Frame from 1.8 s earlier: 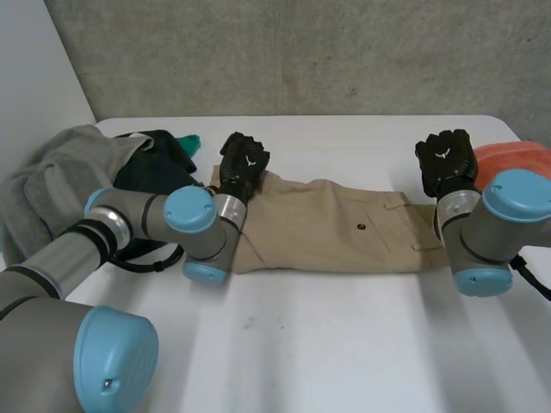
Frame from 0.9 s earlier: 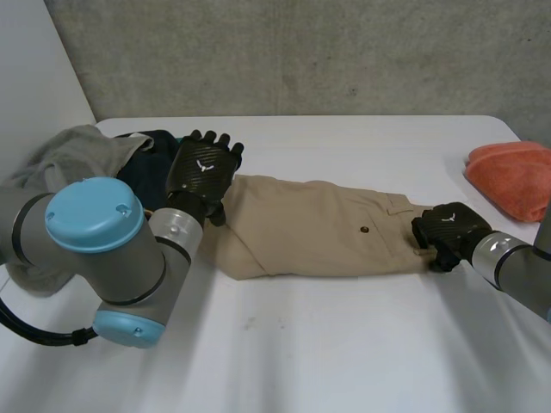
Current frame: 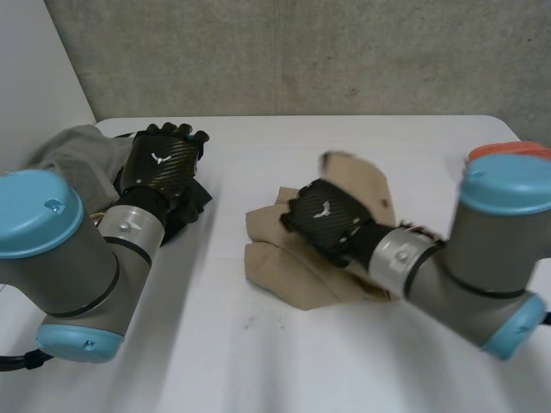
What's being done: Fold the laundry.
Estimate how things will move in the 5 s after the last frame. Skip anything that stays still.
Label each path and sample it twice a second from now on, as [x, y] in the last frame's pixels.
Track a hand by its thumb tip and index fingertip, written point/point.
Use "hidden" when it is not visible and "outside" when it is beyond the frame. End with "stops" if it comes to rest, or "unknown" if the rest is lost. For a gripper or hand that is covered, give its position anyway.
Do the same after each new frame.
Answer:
khaki shorts: [325, 243] [325, 243] [323, 244] [309, 245] [307, 246] [310, 249] [309, 249] [308, 249] [303, 237] [314, 200] [420, 178]
left robot hand: [192, 219]/[203, 137] [190, 222]/[201, 140] [191, 229]/[203, 147] [178, 182]/[199, 102] [227, 221]/[243, 150] [267, 266]/[278, 203] [266, 220]/[293, 146] [271, 218]/[309, 137] [289, 231]/[341, 144] [288, 229]/[344, 139] [286, 223]/[341, 131]
right robot hand: [320, 253]/[287, 224] [369, 225]/[342, 169] [315, 240]/[304, 217] [279, 241]/[251, 180] [311, 252]/[291, 186] [343, 268]/[331, 208] [361, 258]/[337, 185] [337, 293]/[314, 219] [324, 272]/[306, 212] [341, 212]/[327, 170] [429, 185]/[408, 150]

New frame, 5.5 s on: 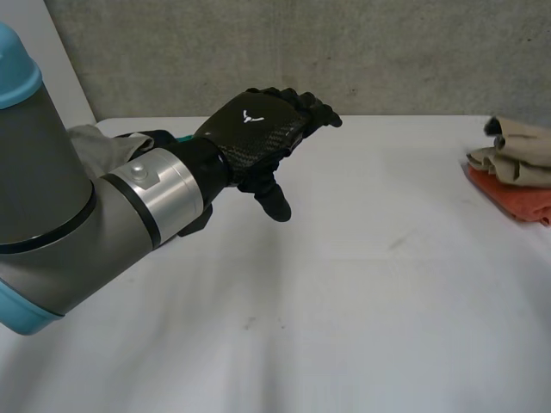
khaki shorts: [525, 156] [525, 170] stops
gray towel: [65, 200] [65, 200] [65, 200] [66, 200] [92, 151] [177, 114] [297, 206] [345, 243] stops
black garment: [134, 190] [134, 190] [134, 190] [134, 190] [133, 189] [131, 188] [131, 187] [115, 168] [109, 169] [110, 178] [108, 177]
left robot hand: [284, 217]/[338, 123] [302, 227]/[362, 128] [248, 177]/[282, 71] [135, 168]/[145, 100] [87, 142]/[94, 108] [136, 85]/[143, 44] [175, 146]/[179, 111] [132, 155]/[131, 125] [132, 156]/[131, 118] [228, 205]/[240, 146] [324, 255]/[352, 183]
right robot hand: [517, 159]/[489, 129] outside [548, 125]/[529, 79] [456, 196]/[426, 137] [369, 260]/[331, 186] [384, 244]/[355, 168] [402, 234]/[383, 158] [406, 240]/[389, 166] [400, 248]/[380, 175] [419, 264]/[392, 192] [448, 284]/[411, 214]

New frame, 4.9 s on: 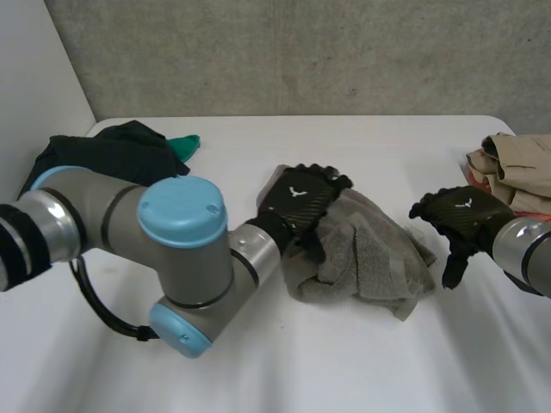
gray towel: [345, 243] [348, 238] [312, 221] [312, 200] [317, 198] [310, 252] [333, 221] [328, 223] [308, 206] [302, 183] [310, 241]
left robot hand: [320, 260]/[349, 183] [337, 234]/[363, 182] [248, 154]/[265, 108] [201, 151]/[214, 110] [172, 176]/[185, 131] [179, 231]/[203, 156] [179, 167]/[206, 108] [248, 221]/[275, 161] [221, 173]/[231, 145] [209, 203]/[218, 164] [207, 259]/[227, 193]
right robot hand: [449, 285]/[412, 214] [444, 280]/[408, 213] [387, 282]/[356, 214] [401, 209]/[379, 156] [417, 150]/[402, 112] [375, 203]/[348, 161] [384, 148]/[356, 99] [380, 158]/[352, 110] [384, 184]/[367, 153] [383, 201]/[366, 169] [387, 296]/[364, 259]

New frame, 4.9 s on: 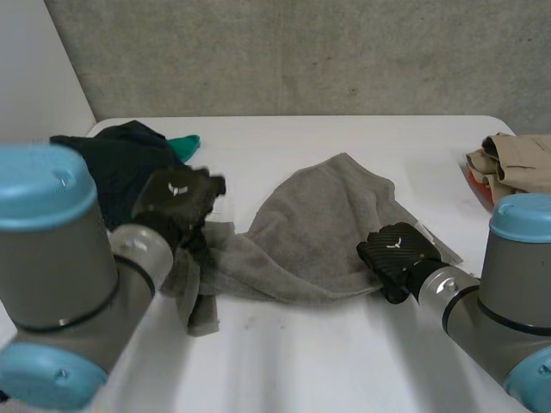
gray towel: [310, 241] [310, 242] [307, 197] [304, 140] [310, 179] [320, 208] [328, 232] [334, 257] [331, 125] [322, 143] [324, 223]
left robot hand: [203, 258]/[222, 185] [220, 262]/[248, 226] [209, 180]/[229, 151] [190, 77]/[199, 48] [190, 197]/[202, 164] [182, 235]/[194, 199] [180, 256]/[191, 222] [179, 281]/[191, 251] [147, 128]/[156, 96] [150, 178]/[161, 149] [167, 239]/[177, 210]
right robot hand: [387, 295]/[364, 258] [385, 298]/[363, 261] [408, 205]/[389, 168] [437, 87]/[423, 51] [416, 214]/[396, 179] [434, 279]/[427, 233] [473, 291]/[458, 249] [514, 298]/[484, 264] [533, 133]/[513, 99] [489, 170]/[469, 133] [484, 251]/[460, 221]

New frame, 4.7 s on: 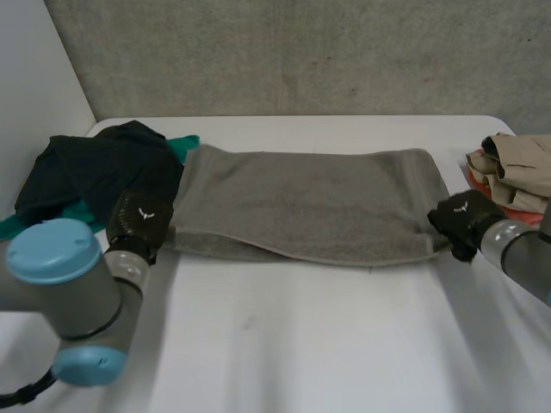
gray towel: [307, 206] [335, 235] [346, 232] [341, 229] [334, 234] [331, 235] [334, 234] [335, 233] [334, 233] [332, 234] [345, 213]
left robot hand: [158, 251]/[170, 224] [173, 230]/[181, 202] [193, 202]/[201, 174] [190, 207]/[201, 175] [178, 220]/[197, 168] [174, 220]/[195, 157] [175, 226]/[196, 162] [174, 228]/[196, 163] [172, 226]/[194, 159] [170, 224]/[192, 155] [199, 219]/[221, 156]
right robot hand: [458, 255]/[434, 224] [502, 249]/[477, 219] [505, 228]/[482, 182] [499, 229]/[477, 186] [486, 256]/[462, 210] [461, 279]/[432, 226] [471, 252]/[438, 188] [471, 223]/[437, 163] [447, 214]/[416, 171] [424, 205]/[394, 180] [462, 126]/[440, 96]

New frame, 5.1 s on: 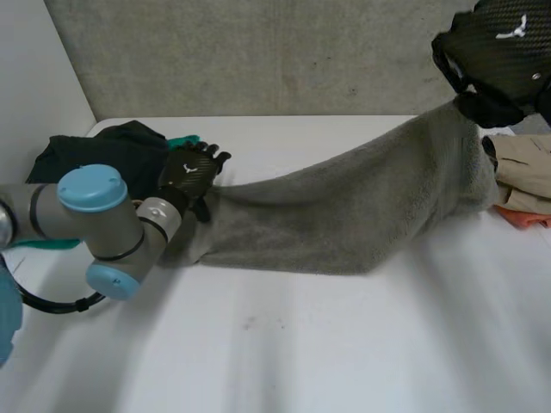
gray towel: [348, 209] [337, 248] [335, 248] [328, 244] [321, 240] [312, 245] [314, 69] [284, 192] [277, 185] [263, 191] [251, 196]
left robot hand: [205, 219]/[227, 156] [207, 206]/[222, 165] [199, 213]/[211, 168] [200, 213]/[212, 171] [203, 212]/[216, 174] [183, 207]/[197, 170] [153, 3]/[164, 0] [188, 222]/[207, 176] [193, 181]/[215, 129] [151, 161]/[170, 105] [117, 145]/[134, 86]
right robot hand: [469, 110]/[449, 79] [486, 167]/[456, 102] [399, 302]/[359, 241] [391, 288]/[356, 236] [404, 237]/[377, 195] [420, 244]/[399, 213] [460, 10]/[448, 0] [399, 283]/[374, 244] [308, 282]/[301, 206] [398, 187]/[393, 141] [470, 110]/[467, 88]

